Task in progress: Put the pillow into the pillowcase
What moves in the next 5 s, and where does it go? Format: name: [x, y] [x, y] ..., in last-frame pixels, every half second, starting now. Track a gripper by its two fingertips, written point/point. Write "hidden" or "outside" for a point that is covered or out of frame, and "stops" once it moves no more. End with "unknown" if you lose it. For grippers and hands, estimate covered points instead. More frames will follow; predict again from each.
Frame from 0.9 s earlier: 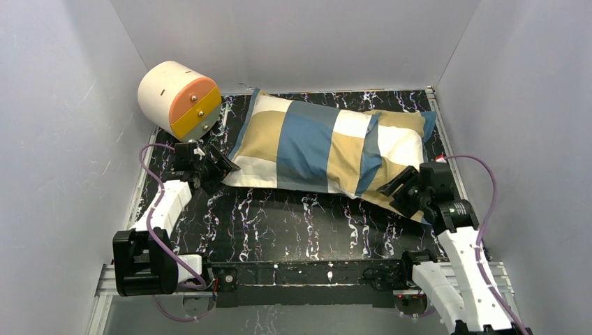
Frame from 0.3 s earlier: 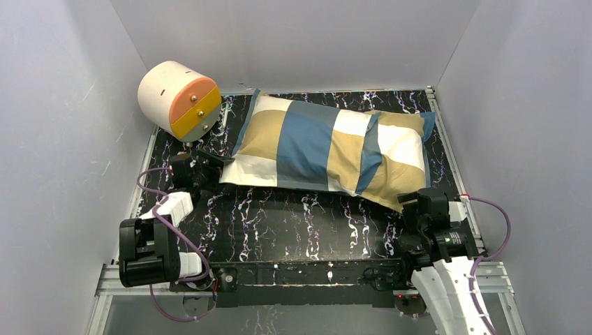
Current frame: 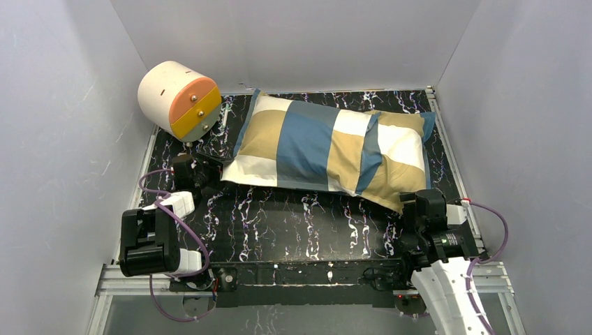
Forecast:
pillow in checked pillowcase: [330, 151] [330, 151] [330, 151] [334, 142] [327, 157] [326, 170] [326, 173] [316, 189] [313, 167] stops
robot's left gripper: [228, 174]/[233, 161] [231, 167]/[234, 158] [231, 163]/[232, 162] [215, 100]/[216, 99] [191, 72]/[192, 71] [187, 123]/[188, 122] [169, 124]/[171, 123] [188, 143]/[190, 142] [199, 100]/[214, 91] [239, 124]/[256, 120] [224, 153]/[242, 148]
robot's right gripper: [403, 194]/[407, 213] [404, 204]/[404, 223] [413, 208]/[413, 208] [455, 156]/[455, 156] [498, 126]/[498, 126] [462, 147]/[462, 147] [478, 152]/[478, 152] [439, 135]/[439, 135] [408, 96]/[427, 102] [371, 140]/[382, 145] [384, 164]/[397, 173]

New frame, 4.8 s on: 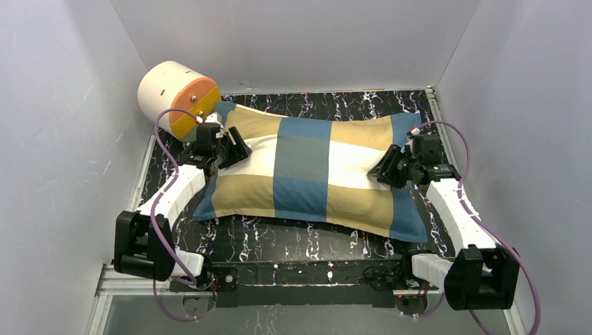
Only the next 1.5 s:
robot's left gripper: [231, 158]/[248, 153] [226, 133]/[253, 130] [245, 121]/[269, 123] [246, 130]/[269, 130]
robot's right gripper: [370, 172]/[379, 178] [388, 146]/[410, 158] [396, 143]/[418, 157] [395, 138]/[415, 151]

